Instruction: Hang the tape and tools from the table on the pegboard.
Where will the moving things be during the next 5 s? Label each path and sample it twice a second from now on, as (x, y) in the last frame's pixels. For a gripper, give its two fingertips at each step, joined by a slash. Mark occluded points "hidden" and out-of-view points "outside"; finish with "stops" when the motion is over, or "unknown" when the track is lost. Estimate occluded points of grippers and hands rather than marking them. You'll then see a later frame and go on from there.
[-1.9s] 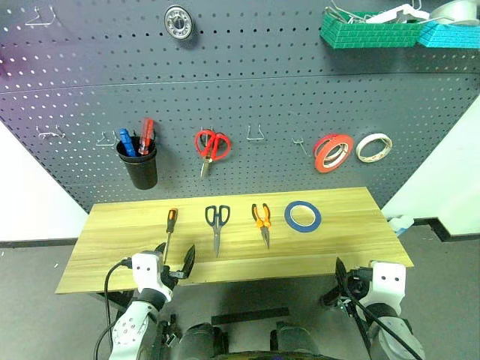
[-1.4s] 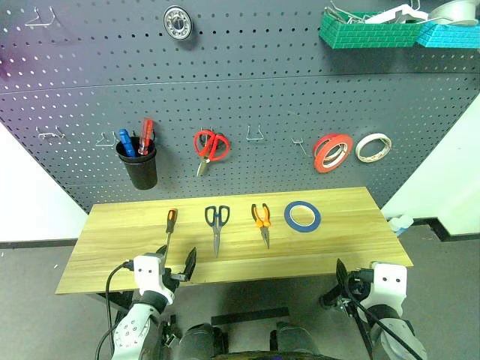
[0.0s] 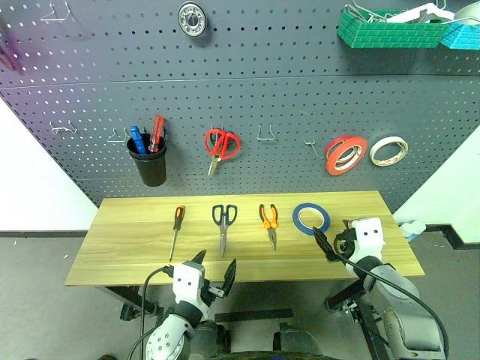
blue tape roll: (311, 219) (310, 218) (308, 218) (304, 217) (304, 216) (304, 216) (303, 212) (306, 204) (308, 199) stops
orange-handled pliers: (270, 224) (269, 224) (268, 223) (264, 223) (264, 223) (263, 223) (263, 220) (264, 211) (265, 205) stops
left gripper: (205, 250)/(235, 259) (209, 247)/(239, 256) (195, 241)/(223, 254) (175, 223)/(197, 235) (170, 252)/(189, 272) (161, 265)/(178, 292) (160, 249)/(179, 275) (163, 254)/(183, 281) (164, 254)/(185, 281) (162, 258)/(182, 285) (160, 262)/(180, 289)
right gripper: (313, 227)/(343, 220) (307, 222)/(336, 214) (299, 211)/(325, 201) (299, 212)/(325, 202) (299, 211)/(325, 200) (295, 215)/(320, 201) (295, 224)/(317, 209) (295, 229)/(317, 214) (296, 226)/(319, 211) (293, 222)/(315, 208) (289, 219)/(312, 205)

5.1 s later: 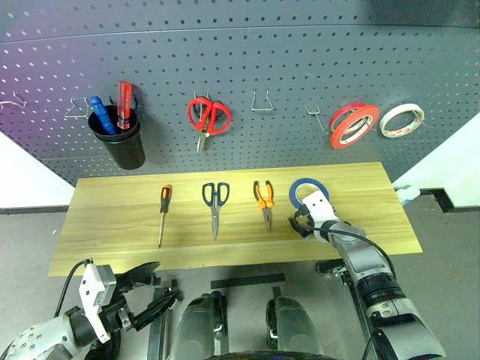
blue tape roll: (309, 196) (309, 196) (310, 196) (313, 198) (300, 197) (301, 191) (308, 187) (309, 174) (310, 161) (308, 154) (300, 152)
orange-handled pliers: (265, 203) (265, 203) (265, 203) (265, 203) (265, 204) (264, 209) (263, 216) stops
left gripper: (160, 263)/(180, 290) (157, 266)/(177, 295) (155, 271)/(175, 298) (153, 272)/(173, 299) (152, 258)/(172, 285) (151, 233)/(172, 262) (160, 217)/(182, 245) (165, 211)/(188, 239) (171, 205)/(194, 232) (176, 201)/(200, 227) (179, 198)/(204, 223)
right gripper: (289, 218)/(311, 205) (289, 213)/(309, 200) (295, 209)/(307, 199) (296, 210)/(304, 203) (287, 208)/(293, 203) (287, 202)/(293, 198) (293, 199)/(300, 196) (293, 187)/(301, 183) (293, 175)/(301, 171) (292, 168)/(303, 163) (285, 172)/(303, 164)

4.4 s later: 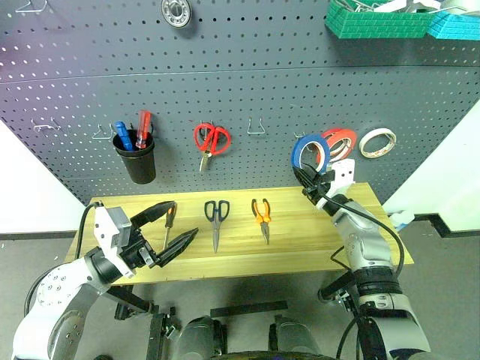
blue tape roll: (311, 155) (299, 151) (305, 152) (304, 152) (314, 151) (313, 144) (317, 142) (320, 141) (321, 140) stops
orange-handled pliers: (263, 219) (263, 219) (263, 219) (264, 219) (269, 218) (268, 213) (269, 212) (270, 210) stops
left gripper: (175, 202)/(199, 228) (179, 196)/(204, 221) (179, 202)/(203, 228) (168, 217)/(192, 242) (152, 229)/(179, 254) (143, 240)/(169, 265) (141, 243)/(168, 270) (140, 247)/(167, 275) (140, 248)/(167, 277) (142, 245)/(169, 274) (144, 239)/(171, 267)
right gripper: (293, 167)/(303, 164) (286, 169)/(303, 161) (280, 184)/(305, 175) (261, 198)/(284, 188) (254, 211)/(277, 202) (253, 215)/(277, 206) (257, 214)/(278, 207) (260, 213)/(279, 208) (261, 213)/(278, 208) (263, 212)/(275, 208) (265, 212)/(275, 208)

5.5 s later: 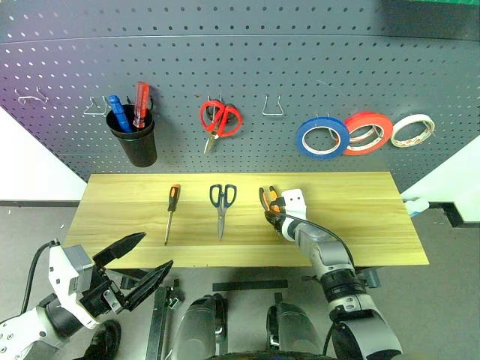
blue tape roll: (323, 137) (324, 139) (314, 145) (309, 148) (309, 149) (310, 150) (310, 150) (309, 150) (315, 151) (319, 147) (321, 140)
orange-handled pliers: (272, 210) (270, 195) (271, 175) (267, 144) (266, 116) (267, 93) (270, 82) (274, 86) (272, 81) (276, 78) (276, 85)
left gripper: (145, 233)/(173, 260) (152, 222)/(177, 249) (160, 209)/(184, 234) (162, 199)/(187, 223) (162, 195)/(186, 218) (161, 197)/(186, 220) (163, 199)/(189, 222) (171, 192)/(200, 216) (175, 178)/(206, 200) (175, 194)/(208, 217) (164, 216)/(195, 240)
right gripper: (265, 213)/(275, 209) (261, 197)/(275, 193) (263, 179)/(279, 173) (258, 150)/(275, 144) (254, 121)/(273, 115) (255, 97)/(275, 92) (257, 86)/(279, 82) (261, 89)/(282, 86) (259, 83)/(281, 80) (262, 81)/(283, 77) (263, 89)/(285, 84)

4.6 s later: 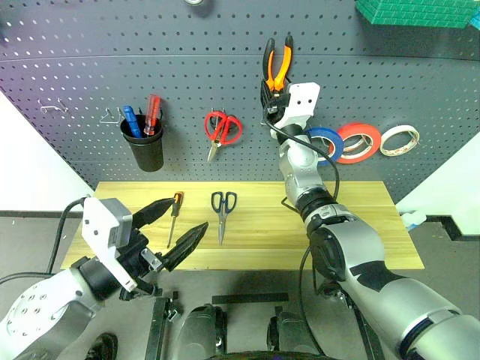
blue tape roll: (319, 146) (322, 139) (322, 136) (323, 133) (322, 136) (318, 141) (313, 146) (306, 150) stops
orange-handled pliers: (277, 78) (276, 87) (276, 91) (275, 96) (274, 101) (271, 107) (267, 114) (263, 118) (260, 121) stops
left gripper: (175, 199)/(209, 222) (161, 220)/(192, 245) (156, 232)/(186, 258) (152, 244)/(180, 271) (158, 234)/(184, 259) (168, 213)/(194, 237) (173, 191)/(201, 214) (180, 182)/(208, 202) (183, 184)/(210, 202) (185, 196)/(212, 207) (187, 209)/(213, 211)
right gripper: (263, 81)/(284, 77) (263, 91)/(285, 86) (260, 88)/(288, 83) (256, 86)/(292, 79) (255, 83)/(293, 74) (253, 82)/(292, 71) (254, 87)/(292, 74) (261, 122)/(291, 105) (282, 197)/(299, 174) (287, 209)/(299, 182) (293, 221)/(299, 190)

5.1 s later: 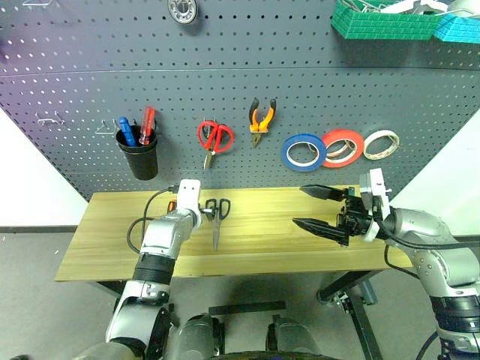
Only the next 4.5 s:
blue tape roll: (304, 152) (309, 147) (309, 146) (309, 146) (308, 146) (311, 143) (314, 138) (316, 135) stops
orange-handled pliers: (261, 121) (265, 115) (263, 115) (263, 114) (264, 114) (265, 111) (267, 105) (268, 100) stops
left gripper: (187, 209)/(213, 211) (192, 213)/(217, 215) (193, 212)/(218, 214) (195, 214)/(219, 217) (196, 216)/(219, 220) (198, 217)/(221, 221) (202, 217)/(224, 221) (204, 215)/(224, 218) (207, 214)/(222, 216) (211, 212)/(220, 214)
right gripper: (293, 219)/(300, 187) (304, 229)/(311, 197) (314, 252)/(329, 227) (308, 268)/(323, 242) (302, 283)/(318, 258) (289, 284)/(309, 257) (285, 282)/(306, 252) (282, 287)/(304, 256) (281, 292)/(304, 259) (280, 297)/(304, 263)

